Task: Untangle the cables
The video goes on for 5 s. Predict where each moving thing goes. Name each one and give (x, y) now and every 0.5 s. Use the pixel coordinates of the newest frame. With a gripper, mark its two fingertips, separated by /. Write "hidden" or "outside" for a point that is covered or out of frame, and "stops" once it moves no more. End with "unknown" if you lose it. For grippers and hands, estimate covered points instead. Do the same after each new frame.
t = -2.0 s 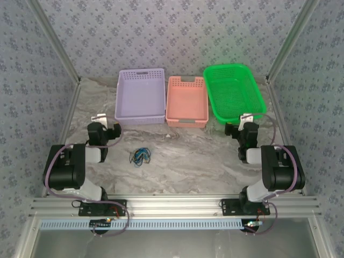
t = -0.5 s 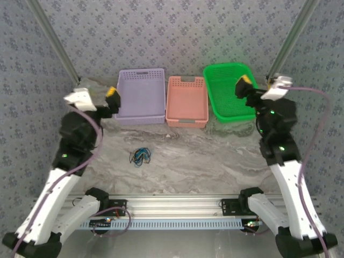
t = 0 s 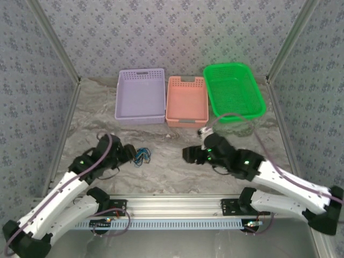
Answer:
black cable: (141, 156) (141, 156) (141, 156) (140, 154) (141, 145) (145, 141) (155, 143) (165, 142) (164, 144) (164, 146) (175, 147)
black cable: (140, 155) (140, 155) (140, 155) (139, 153) (140, 144) (144, 140) (153, 142) (162, 141) (156, 144) (150, 146) (143, 150)
black cable: (139, 156) (139, 156) (139, 156) (139, 153) (139, 144) (143, 140) (153, 143) (161, 142) (155, 145) (149, 147) (142, 150)
blue cable: (141, 156) (141, 156) (141, 156) (141, 152) (142, 146) (147, 142) (157, 145) (164, 145) (159, 149) (153, 152) (146, 155)
robot's left gripper: (124, 155)/(133, 150) (131, 162)/(138, 151) (132, 164)/(136, 151) (135, 158)/(135, 157) (138, 141)/(138, 141) (140, 138)/(140, 138) (150, 140)/(150, 140) (159, 141)/(159, 141) (154, 140)/(154, 140) (142, 144)/(142, 144) (135, 149)/(135, 149)
robot's right gripper: (184, 150)/(196, 148) (155, 166)/(165, 162) (146, 162)/(155, 159) (143, 158)/(150, 156) (151, 154)/(151, 154) (160, 158)/(165, 153) (167, 152)/(180, 154) (172, 143)/(173, 144) (194, 137)/(194, 137) (208, 136)/(209, 136) (230, 134)/(231, 134)

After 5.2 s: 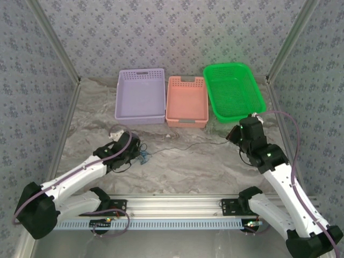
black cable: (181, 147) (216, 130) (235, 118) (224, 125) (211, 143) (212, 149) (213, 149) (215, 149) (213, 149) (206, 150) (201, 150)
black cable: (140, 151) (126, 153) (124, 151) (132, 147) (132, 146) (132, 146) (132, 146) (132, 146) (132, 146) hidden (132, 146)
black cable: (139, 152) (125, 154) (123, 152) (130, 147) stops
blue cable: (143, 156) (128, 158) (125, 156) (134, 151) (134, 150) (134, 150) (134, 150) hidden hidden hidden hidden
robot's left gripper: (132, 149)/(132, 149) (116, 148)/(116, 148) (112, 149)/(112, 149) (121, 136)/(134, 130) (152, 143)/(162, 141) (184, 157)/(193, 156) (186, 160)/(194, 159) (188, 161)/(192, 160) (187, 159)/(187, 159) (158, 142)/(158, 142) (156, 145)/(156, 145)
robot's right gripper: (234, 131)/(234, 131) (239, 127)/(239, 127) (250, 113)/(250, 113) (234, 110)/(234, 110) (227, 134)/(227, 134) (230, 139)/(230, 139) (230, 139)/(231, 139) (231, 139)/(231, 139) (230, 142)/(230, 142) (226, 148)/(226, 148) (213, 149)/(214, 149)

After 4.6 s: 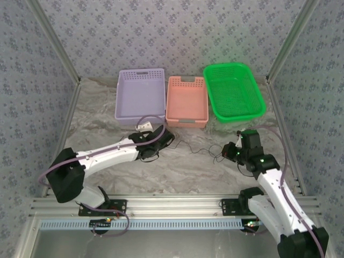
black cable: (204, 150) (200, 150) (200, 151) (200, 151) (200, 151) (202, 144) (206, 125) (210, 106) (218, 94) (229, 91) (235, 91)
robot's left gripper: (156, 142)/(156, 142) (157, 146)/(157, 146) (161, 149)/(161, 149) (162, 148)/(162, 148) (161, 148)/(161, 148) (161, 149)/(161, 149) (160, 152)/(160, 152) (169, 157)/(169, 157) (177, 156)/(177, 156) (223, 108)/(223, 108) (227, 105)/(227, 105)
robot's right gripper: (223, 150)/(224, 150) (214, 149)/(215, 149) (220, 145)/(226, 147) (203, 158)/(207, 159) (203, 156)/(207, 158) (205, 155)/(205, 155) (212, 105)/(213, 105) (234, 48)/(234, 48) (243, 26)/(243, 26) (248, 24)/(248, 25) (243, 41)/(243, 41)

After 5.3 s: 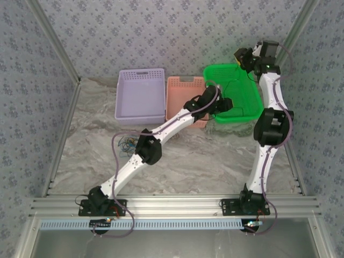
green plastic basket: (233, 93) (233, 93) (233, 93) (233, 93) (233, 93) (233, 95) (233, 102) stops
black cable: (232, 94) (228, 95) (227, 95) (227, 95) (227, 95) (227, 96) (226, 102) stops
robot's left gripper: (225, 106)/(231, 105) (227, 96)/(236, 95) (183, 116)/(191, 114) (123, 147)/(131, 143) (122, 153)/(130, 149) (119, 152)/(127, 148) (118, 152)/(126, 147) (115, 153)/(124, 147) (121, 148)/(128, 143) (124, 142)/(129, 139) (124, 139)/(124, 139)
robot's right gripper: (235, 53)/(236, 58) (239, 62)/(245, 69) (226, 93)/(235, 98) (187, 142)/(194, 141) (227, 102)/(232, 104) (225, 114)/(230, 116) (217, 124)/(222, 126) (202, 115)/(211, 116) (146, 152)/(154, 149) (140, 145)/(145, 145) (149, 143)/(150, 143)

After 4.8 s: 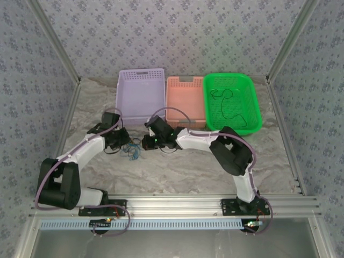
black cable: (133, 146) (146, 142) (175, 133) (198, 129) (211, 126) (214, 125) (228, 124) (209, 129) (205, 141) (206, 146) (206, 146)
black cable: (130, 146) (131, 144) (140, 140) (147, 140) (150, 139) (150, 138) (132, 136) (135, 135) (135, 139) stops
blue cable: (133, 150) (134, 148) (147, 144) (152, 146) (152, 146) (151, 147) (147, 152) (148, 151) stops
robot's left gripper: (125, 140)/(126, 139) (121, 138)/(121, 138) (117, 142)/(117, 142) (115, 144)/(115, 144) (112, 146)/(112, 146) (110, 148)/(110, 148) (97, 147)/(97, 147) (124, 135)/(124, 135) (116, 137)/(123, 133) (140, 137)/(149, 134) (161, 163)/(172, 155)
robot's right gripper: (143, 144)/(144, 144) (169, 134)/(169, 134) (209, 121)/(210, 121) (240, 114)/(240, 114) (252, 113)/(253, 113) (252, 109)/(252, 110) (268, 109)/(268, 109) (227, 110)/(227, 110) (217, 131)/(218, 131) (220, 137)/(220, 137) (220, 136)/(220, 136)

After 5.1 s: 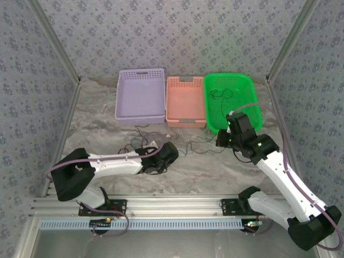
black cable: (206, 146) (206, 146) (209, 148) (208, 148) (207, 148) (208, 148) (209, 148) (207, 149) (202, 150) (196, 151) (195, 152)
blue cable: (149, 153) (149, 153) (142, 153) (140, 152) stops
robot's left gripper: (164, 164)/(173, 155) (168, 165)/(172, 157) (157, 154)/(157, 154) (145, 143)/(145, 143) (170, 148)/(179, 142) (188, 153)/(196, 148) (191, 152)/(196, 149) (191, 152)/(193, 150) (191, 151)/(191, 151) (167, 134)/(167, 134) (167, 140)/(167, 140)
robot's right gripper: (220, 136)/(220, 136) (220, 135)/(220, 135) (224, 134)/(225, 134) (222, 135)/(222, 135) (221, 141)/(222, 141) (222, 140)/(223, 140) (224, 142)/(224, 142) (224, 142)/(225, 142) (224, 142)/(224, 142) (219, 149)/(220, 149) (217, 150)/(226, 151)

